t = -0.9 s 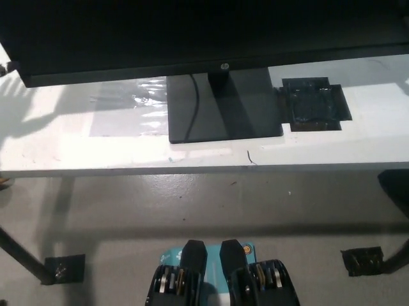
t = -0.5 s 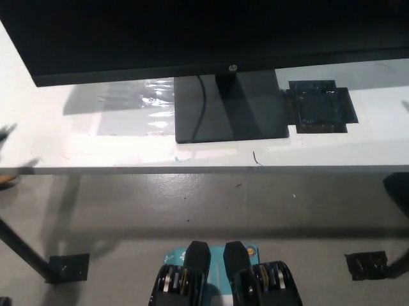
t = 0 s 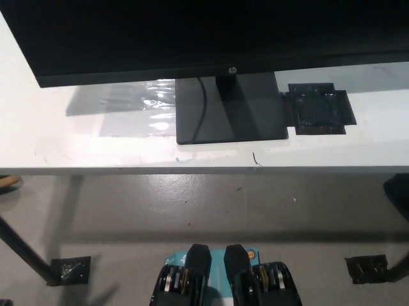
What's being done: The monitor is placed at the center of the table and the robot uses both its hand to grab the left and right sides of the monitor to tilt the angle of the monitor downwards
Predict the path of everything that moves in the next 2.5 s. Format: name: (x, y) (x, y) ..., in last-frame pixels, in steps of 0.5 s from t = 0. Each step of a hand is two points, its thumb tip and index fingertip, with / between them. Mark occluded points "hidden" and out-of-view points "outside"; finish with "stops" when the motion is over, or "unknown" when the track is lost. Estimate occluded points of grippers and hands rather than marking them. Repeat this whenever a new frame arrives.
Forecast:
left robot hand: outside (42, 229)/(53, 181) (124, 240)/(136, 189) (132, 233)/(135, 202) stops
right robot hand: outside (386, 187)/(403, 149) (275, 235)/(300, 180) (268, 240)/(295, 194) (268, 233)/(298, 189) (267, 229)/(297, 185)

